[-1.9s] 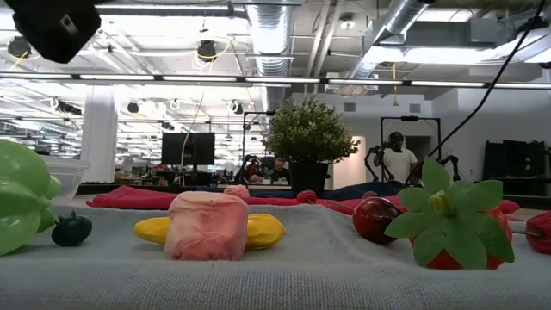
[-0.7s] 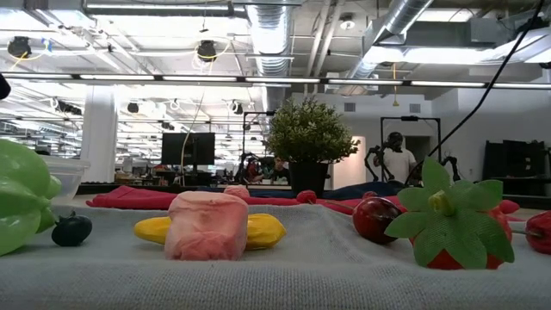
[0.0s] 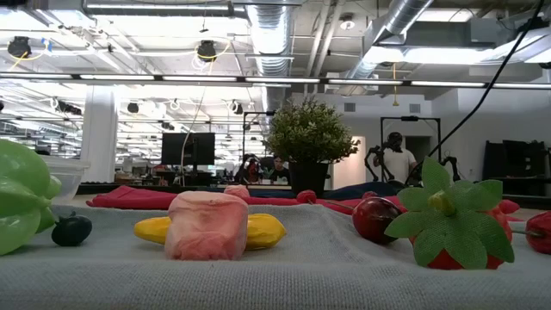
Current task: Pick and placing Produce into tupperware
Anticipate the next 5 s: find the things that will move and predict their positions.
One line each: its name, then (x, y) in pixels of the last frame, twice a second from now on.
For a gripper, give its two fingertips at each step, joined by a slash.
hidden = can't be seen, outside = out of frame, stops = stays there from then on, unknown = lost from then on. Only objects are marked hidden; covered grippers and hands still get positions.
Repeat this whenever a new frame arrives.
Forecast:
green toy star fruit: (2, 198) (15, 199) (43, 196) (74, 197) (83, 195) (77, 200) stops
dark blueberry: (72, 230) (118, 233) (132, 234) (134, 236) (128, 237) stops
large pink fruit piece: (207, 226) (254, 230) (267, 231) (275, 232) (269, 233) stops
yellow toy squash: (211, 232) (246, 233) (255, 233) (261, 234) (256, 235) stops
dark red cherry: (378, 220) (419, 223) (430, 224) stops
leafy toy strawberry: (455, 220) (501, 223) (514, 224) (523, 224) stops
grey cloth: (263, 258) (271, 260) stops
robot's left gripper: outside outside outside outside outside (39, 158)/outside (104, 152)/(91, 122) (109, 153)/(98, 121) (184, 57)/outside (185, 61)/(178, 1) (171, 68)/outside

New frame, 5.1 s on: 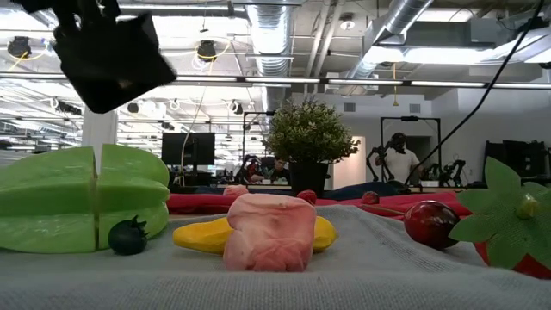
dark blueberry: (128, 237) (128, 237) (128, 237) (128, 237) (128, 237) (128, 237) (128, 237) (128, 237) (112, 241) (96, 247) (107, 245)
large pink fruit piece: (269, 233) (269, 233) (269, 233) (269, 233) (269, 233) (269, 233) (269, 233) (269, 233) (275, 236) (285, 241) (287, 241)
dark red cherry: (432, 225) (432, 225) (432, 225) (432, 225) (432, 225) (432, 225) (432, 225) (432, 225) (440, 226) (449, 228) (446, 226)
leafy toy strawberry: (519, 224) (519, 224) (519, 224) (519, 224) (519, 224) (519, 224) (519, 224) (519, 224) (524, 224) (532, 223) (532, 223)
robot's left gripper: (171, 79)/outside (176, 137)/(152, 98) (140, 100)/(114, 64) (69, 122)/outside (93, 119)/outside (93, 164)/(59, 131) (91, 158)/(60, 112) (79, 185)/(57, 158) (102, 173)/(74, 116) (86, 221)/(54, 198) (83, 233)/(60, 223)
robot's right gripper: outside outside outside/(347, 20) (341, 16)/(336, 35) (331, 30)/(330, 46) (326, 36)/(327, 50) stops

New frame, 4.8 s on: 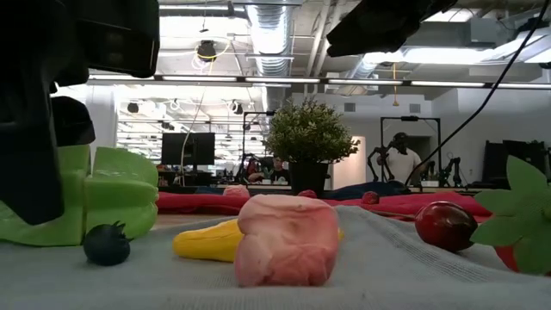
green toy star fruit: (69, 196) (80, 192) (83, 165) (82, 130) (65, 84) (12, 88) (0, 123) (1, 142) (6, 156) (12, 170) (18, 184)
robot's left gripper: (78, 235)/(50, 224) (87, 229)/(76, 220) (88, 226)/(78, 220) (98, 180)/(92, 165) (71, 114)/(70, 98) outside outside outside outside (26, 114)/(34, 91) (116, 80)/(121, 48)

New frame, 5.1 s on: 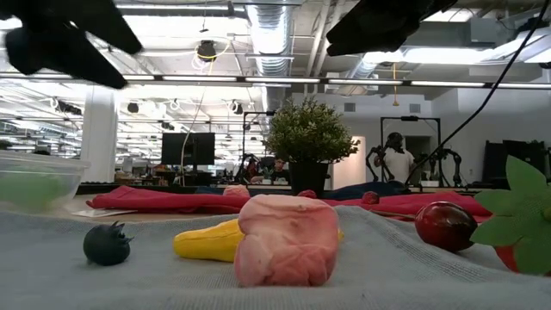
small pink fruit piece: (236, 192) (236, 192) (236, 192) (236, 192) (236, 192) (236, 192) (235, 193) (233, 193) (228, 180) (208, 126) (176, 77)
robot's left gripper: (129, 89)/(141, 60) (202, 122)/(220, 104) (228, 151)/(247, 138) (232, 175)/(251, 166) (231, 190)/(249, 184) (233, 201)/(253, 196) (238, 200)/(250, 197) (240, 200)/(245, 199) (239, 188)/(244, 187) (222, 137)/(227, 135) (181, 80)/(185, 77)

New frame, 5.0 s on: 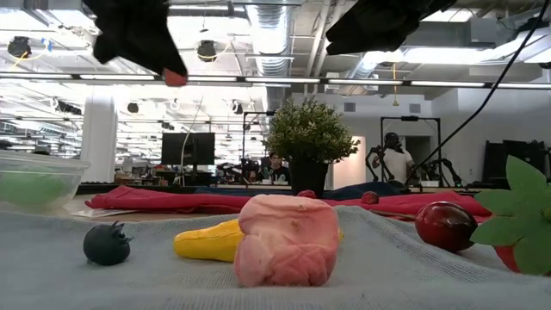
small pink fruit piece: (176, 77) (121, 63) (53, 85) (2, 126) hidden hidden hidden hidden hidden hidden hidden
robot's left gripper: (181, 80)/(185, 77) (128, 67)/(132, 63) (59, 90)/(64, 87) outside/(5, 122) outside outside (3, 126)/(5, 122) (4, 91)/outside (18, 102)/outside (84, 104)/outside (112, 156)/(13, 128)

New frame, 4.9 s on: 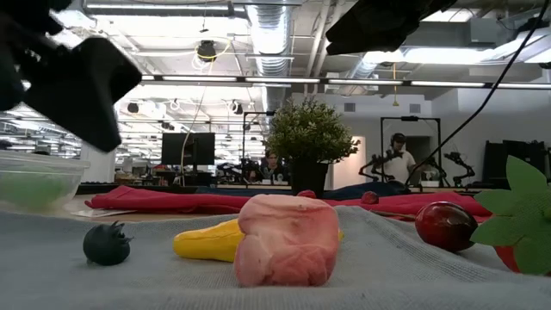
dark blueberry: (107, 245) (107, 245) (107, 245) (110, 244) (114, 244) (117, 244) (115, 246) (115, 246) (109, 244) (119, 241) (144, 239)
large pink fruit piece: (287, 241) (287, 241) (287, 241) (287, 241) (287, 241) (287, 241) (287, 241) (287, 241) (281, 242) (284, 242) (299, 240)
dark red cherry: (446, 226) (446, 226) (446, 226) (446, 226) (446, 226) (446, 226) (446, 226) (446, 226) (443, 226) (448, 227) (459, 227)
robot's left gripper: (114, 147)/(15, 113) (125, 212)/(2, 210) (153, 213)/(36, 210) (159, 238)/(46, 253) (151, 241)/(81, 251) (141, 239)/(128, 241) (141, 236)/(140, 236) (132, 241)/(132, 241) (133, 250)/(100, 256) (135, 259)/(88, 272) (137, 275)/(124, 280)

